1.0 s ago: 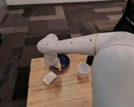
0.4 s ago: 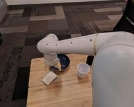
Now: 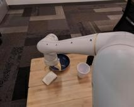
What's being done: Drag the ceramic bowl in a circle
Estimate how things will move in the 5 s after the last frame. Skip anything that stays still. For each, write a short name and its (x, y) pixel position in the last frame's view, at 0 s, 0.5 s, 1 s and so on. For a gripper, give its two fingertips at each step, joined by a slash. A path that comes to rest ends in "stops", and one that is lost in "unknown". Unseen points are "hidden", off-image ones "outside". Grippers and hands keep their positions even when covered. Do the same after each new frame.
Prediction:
robot's right gripper: (47, 70)/(60, 69) (47, 70)/(60, 69) (47, 70)/(60, 69) (47, 70)/(60, 69) (47, 70)/(60, 69) (47, 70)/(60, 69) (47, 70)/(60, 69) (46, 70)/(59, 68) (41, 66)/(54, 62) (42, 60)/(54, 56) (49, 54)/(60, 51)

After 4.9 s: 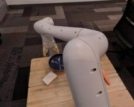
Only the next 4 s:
robot's right gripper: (47, 56)/(58, 52) (58, 51)/(69, 49) (71, 53)/(83, 52) (76, 58)/(89, 57) (69, 69)/(84, 68) (50, 79)/(65, 73) (34, 77)/(47, 67) (36, 66)/(47, 57) (46, 57)/(57, 51)

